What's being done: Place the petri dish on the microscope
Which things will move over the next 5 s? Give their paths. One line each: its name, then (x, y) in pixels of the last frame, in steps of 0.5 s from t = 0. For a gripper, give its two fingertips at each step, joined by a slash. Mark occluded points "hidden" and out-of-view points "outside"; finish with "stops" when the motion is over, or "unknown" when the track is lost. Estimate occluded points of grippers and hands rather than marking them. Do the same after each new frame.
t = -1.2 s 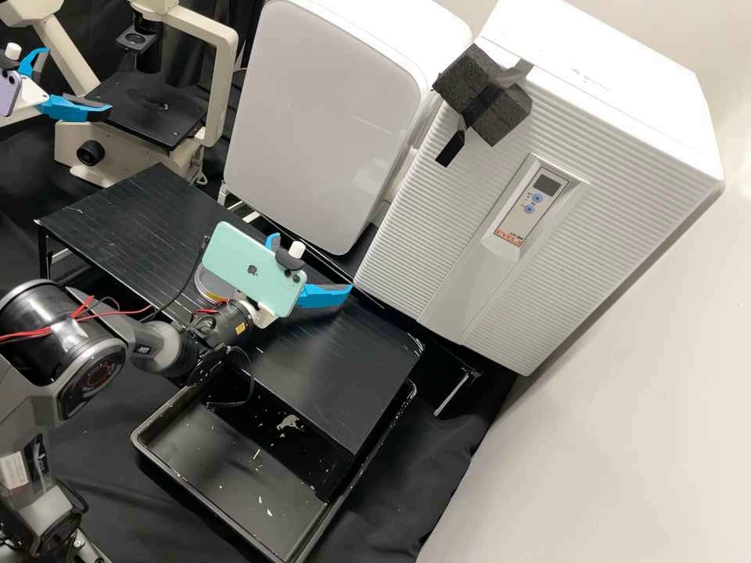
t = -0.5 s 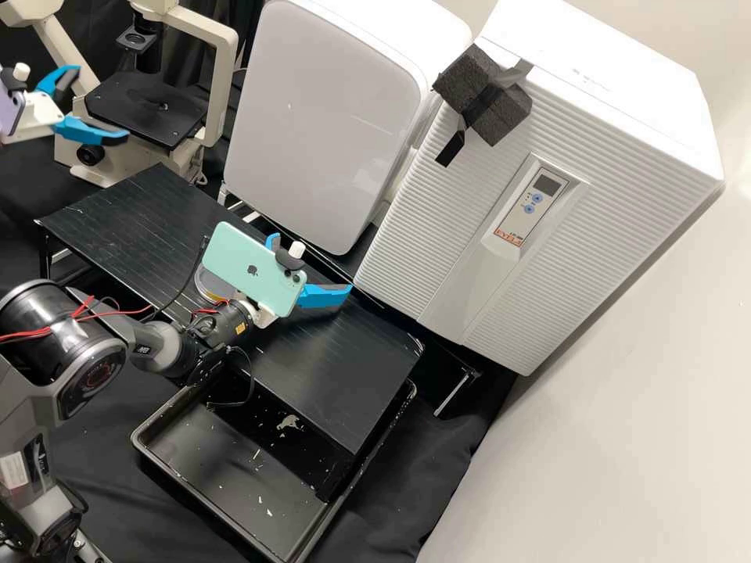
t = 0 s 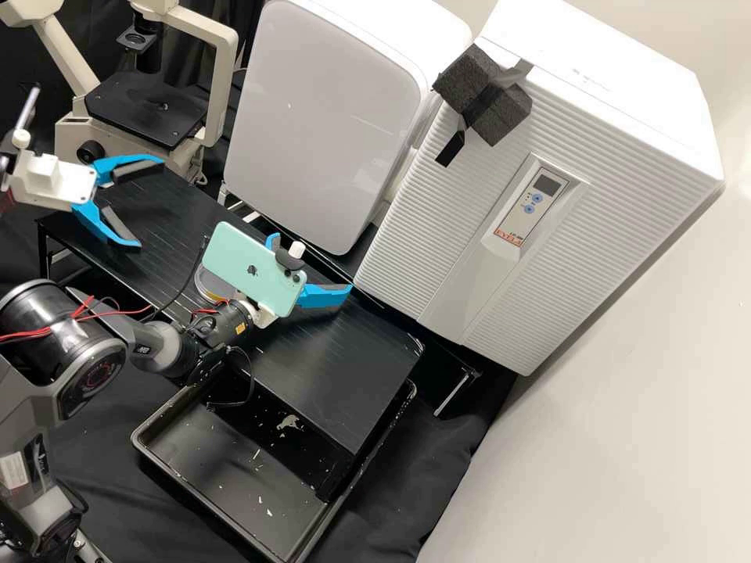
left gripper: (164, 162)/(141, 245) (207, 201)/(170, 274) (216, 221)/(177, 289) (225, 237)/(191, 305) (234, 246)/(203, 310) (238, 249)/(209, 311) (239, 251)/(210, 312) (238, 253)/(209, 312) (236, 255)/(212, 310) (235, 258)/(214, 308) (227, 240)/(211, 286)

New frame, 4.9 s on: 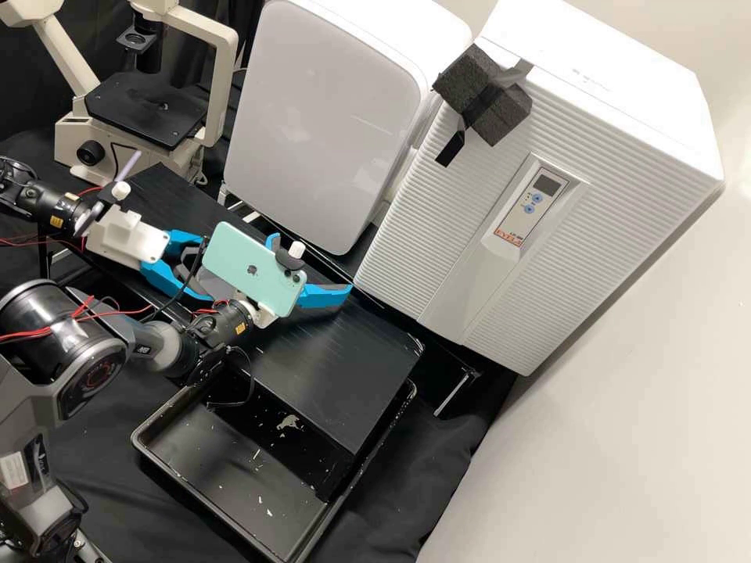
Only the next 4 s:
clear petri dish with yellow tape: (222, 277) (196, 227) (167, 168) (146, 121) (138, 103) (140, 95) (144, 100) stops
left gripper: (231, 251)/(212, 299) (199, 200)/(192, 242) (163, 141)/(168, 183) (135, 95)/(152, 137) (125, 77)/(149, 118) (125, 71)/(153, 108) (129, 77)/(158, 111) (129, 75)/(158, 109) (121, 74)/(157, 112)

